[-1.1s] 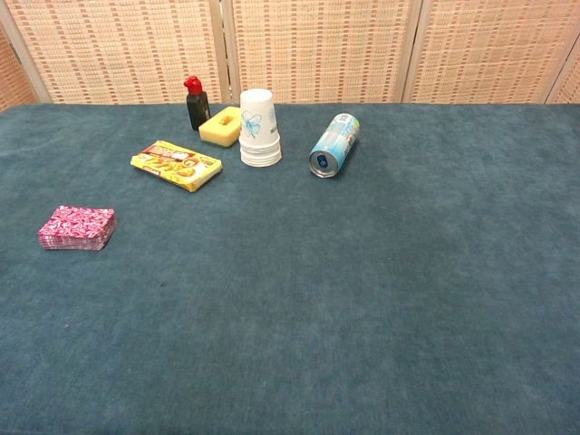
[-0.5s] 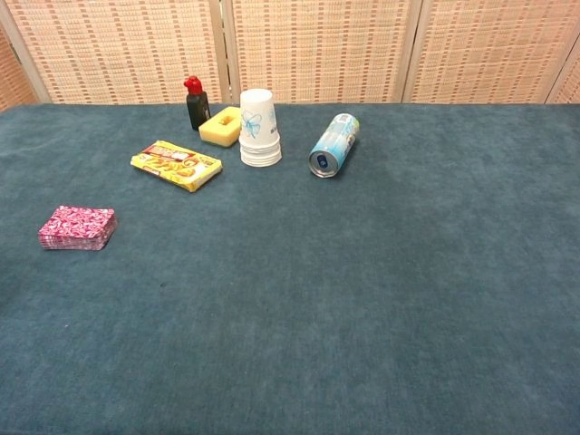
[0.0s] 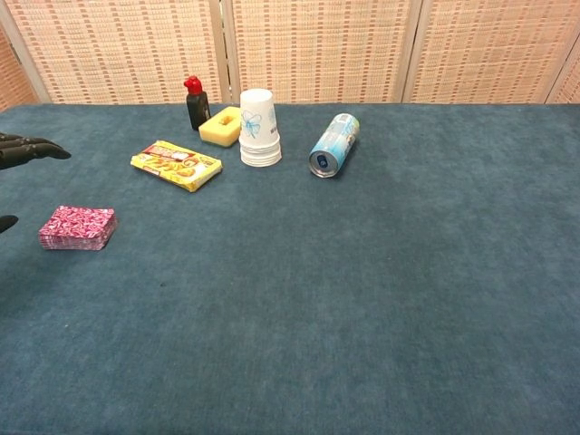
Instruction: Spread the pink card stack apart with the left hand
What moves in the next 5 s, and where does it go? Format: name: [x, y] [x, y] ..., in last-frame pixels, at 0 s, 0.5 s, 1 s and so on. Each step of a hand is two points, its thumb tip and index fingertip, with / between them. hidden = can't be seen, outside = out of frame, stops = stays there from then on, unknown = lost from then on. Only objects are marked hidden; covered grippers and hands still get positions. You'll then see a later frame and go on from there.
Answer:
pink patterned card packet: [78, 224] [78, 224] [78, 224] [78, 224] [78, 224] [78, 225] [78, 226] [80, 223] [75, 208] [37, 177] [19, 193]
left robot hand: [16, 218]/[70, 155] [71, 235]/[119, 181] [73, 236]/[117, 187] [67, 240]/[109, 193] [67, 242]/[105, 202] [66, 243]/[101, 208] [67, 243]/[98, 212] [70, 240]/[100, 209] [66, 226]/[95, 193] [30, 194]/[56, 163] [14, 209]/[39, 180]

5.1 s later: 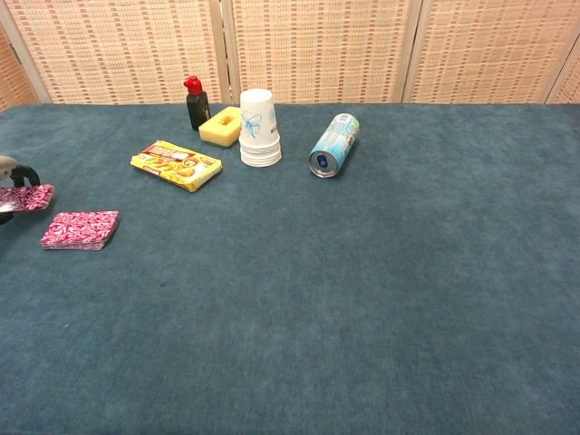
pink patterned card packet: [16, 198] [35, 207] [35, 207] [35, 207] [35, 207] hidden hidden hidden [35, 207] [37, 204] [39, 201]
pink patterned card packet: [79, 229] [79, 229] [79, 229] [79, 229] [79, 229] [78, 229] [79, 224] [52, 223] [5, 227] [7, 235] [10, 239]
left robot hand: [12, 215]/[37, 186] [19, 220]/[55, 176] [48, 227]/[92, 178] [72, 249]/[113, 200] [71, 248]/[106, 207] [70, 245]/[98, 213] [71, 241]/[96, 210] [45, 241]/[68, 208] [0, 247]/[20, 210] [0, 241]/[16, 195] [0, 228]/[14, 169]

